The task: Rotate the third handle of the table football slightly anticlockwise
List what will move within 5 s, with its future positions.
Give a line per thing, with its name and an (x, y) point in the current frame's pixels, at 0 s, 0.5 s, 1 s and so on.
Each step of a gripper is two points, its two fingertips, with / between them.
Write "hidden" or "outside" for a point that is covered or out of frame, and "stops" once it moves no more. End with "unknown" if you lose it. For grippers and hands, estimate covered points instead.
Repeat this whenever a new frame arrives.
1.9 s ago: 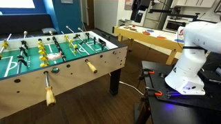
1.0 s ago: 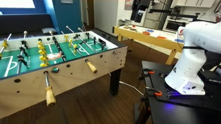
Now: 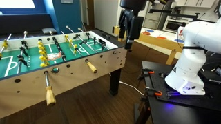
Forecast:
gripper: (120, 38)/(126, 48) (103, 49)/(107, 64) (95, 46)/(96, 62) (85, 55)/(80, 71) (80, 76)/(74, 95) (77, 80)/(71, 99) (74, 81)/(69, 99) (71, 90)/(65, 107) (67, 94)/(60, 110) (60, 93)/(52, 108) (56, 94)/(49, 109)

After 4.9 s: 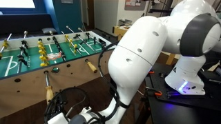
gripper: (57, 94)/(49, 109) (56, 94)/(49, 109) (53, 95)/(48, 106) (51, 96)/(48, 102) (50, 96)/(49, 102) (49, 97)/(50, 102) (48, 97)/(52, 101) (47, 98)/(53, 101) (47, 98)/(53, 101) (46, 100)/(54, 100) (46, 100)/(55, 99)

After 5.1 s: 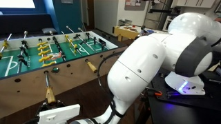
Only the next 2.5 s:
gripper: (46, 100)/(55, 99) (46, 99)/(55, 96) (45, 98)/(53, 94) (37, 99)/(51, 92) (26, 86)/(52, 82) (37, 68)/(61, 74)

